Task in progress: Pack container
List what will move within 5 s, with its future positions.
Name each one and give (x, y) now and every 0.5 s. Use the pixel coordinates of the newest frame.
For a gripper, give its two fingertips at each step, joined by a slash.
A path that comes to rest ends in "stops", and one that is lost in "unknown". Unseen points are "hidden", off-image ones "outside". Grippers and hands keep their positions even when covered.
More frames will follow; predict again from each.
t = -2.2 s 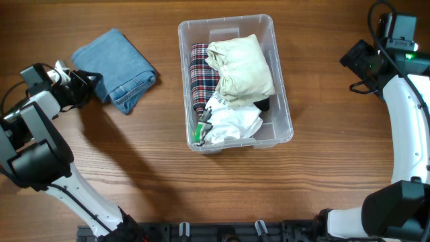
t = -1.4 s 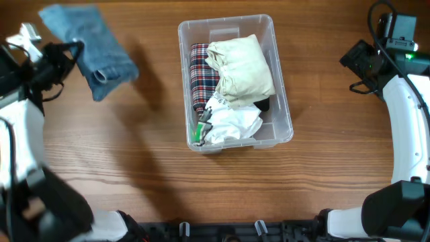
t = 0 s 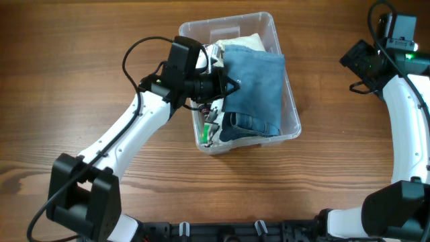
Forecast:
folded blue jeans: (252, 93) (246, 96) (245, 96) (245, 96) (247, 99) (244, 98) (240, 97) stops
robot's left gripper: (235, 88)/(236, 88) (210, 96)/(227, 87) (218, 65)/(226, 65) (261, 68)/(261, 68) (259, 73)/(259, 73) (255, 72)/(255, 72) (230, 69)/(230, 69) (236, 50)/(236, 50) (262, 63)/(262, 63) (265, 59)/(272, 60) (194, 60)/(228, 59)

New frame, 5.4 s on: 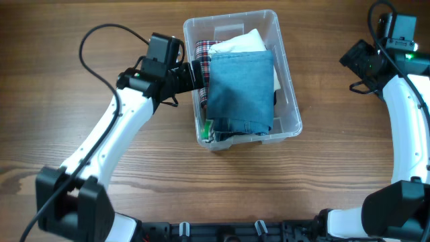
robot's left gripper: (171, 81)/(202, 75) (181, 91)/(197, 86) (192, 89)/(196, 87) (194, 88)/(195, 88) (192, 84)/(193, 84) (178, 76)/(206, 75) (103, 122)/(146, 119) (82, 194)/(119, 202) (98, 182)/(135, 193) (102, 128)/(140, 129) (102, 119)/(144, 123)

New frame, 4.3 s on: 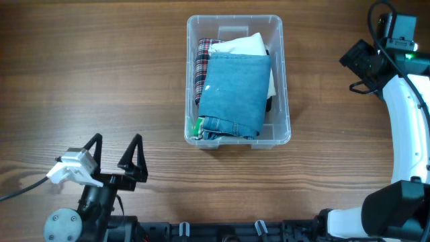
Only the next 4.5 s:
robot's left gripper: (103, 134)/(140, 134) (103, 120)/(144, 124) (103, 119)/(144, 122) (111, 127)/(148, 128) stops
robot's right gripper: (353, 59)/(382, 84) (353, 59)/(382, 84) (353, 59)/(382, 84) (353, 59)/(382, 84) (353, 59)/(382, 84) (356, 56)/(386, 82) (366, 109)/(400, 137) (327, 115)/(355, 124) (311, 119)/(342, 122) (302, 123)/(338, 122)

